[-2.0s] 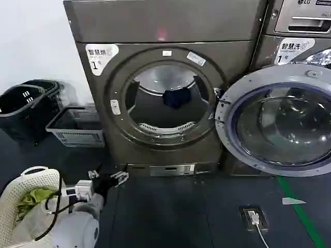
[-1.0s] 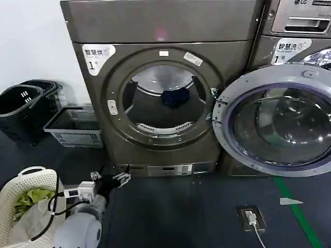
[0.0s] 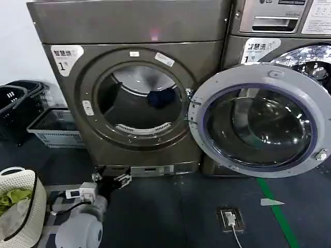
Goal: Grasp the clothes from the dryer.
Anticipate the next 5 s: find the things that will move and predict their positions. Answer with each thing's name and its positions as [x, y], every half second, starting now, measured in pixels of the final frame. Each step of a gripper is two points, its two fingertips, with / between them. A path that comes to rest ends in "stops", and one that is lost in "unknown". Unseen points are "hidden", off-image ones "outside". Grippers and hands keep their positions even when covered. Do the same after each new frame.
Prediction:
dark blue cloth: [161, 98] [156, 98] [154, 98] [152, 99] [152, 103] [152, 107] [152, 112] [150, 116] [149, 121] [147, 126] hidden

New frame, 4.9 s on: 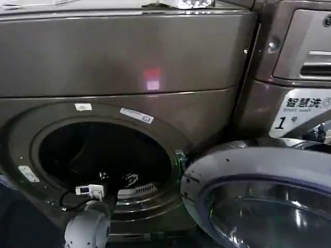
robot gripper: [111, 165]/[136, 166] [112, 166]/[136, 167] [114, 166]/[138, 167] [116, 162]/[139, 163] [117, 155]/[139, 156] [118, 148]/[140, 149] [116, 145]/[136, 146] [110, 145]/[130, 146] [111, 145]/[123, 145] [116, 145]/[120, 146] [117, 145]/[120, 145]

